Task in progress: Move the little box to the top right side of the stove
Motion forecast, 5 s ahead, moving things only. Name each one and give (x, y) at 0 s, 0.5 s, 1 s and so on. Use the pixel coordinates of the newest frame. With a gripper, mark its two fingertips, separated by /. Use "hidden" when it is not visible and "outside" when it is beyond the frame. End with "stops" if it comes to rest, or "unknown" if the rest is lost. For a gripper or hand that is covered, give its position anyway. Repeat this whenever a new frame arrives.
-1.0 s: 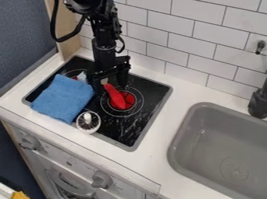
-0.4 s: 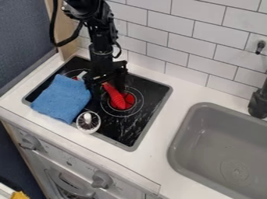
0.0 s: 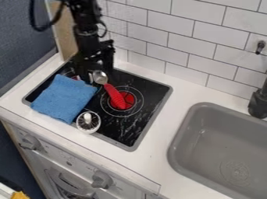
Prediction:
small pale blue box: (85, 78) (85, 78) (85, 78) (87, 77) (89, 76) (105, 78) (131, 83) (151, 87) (152, 88) (154, 89) (154, 90)
black robot gripper: (86, 83)/(109, 74) (81, 84)/(102, 74) (75, 84)/(94, 74) (80, 83)/(96, 74) (84, 81)/(97, 74) (101, 83)/(113, 77) (126, 88)/(139, 82) (146, 91)/(161, 86) (145, 91)/(164, 85) (145, 91)/(168, 84) (145, 91)/(171, 84)

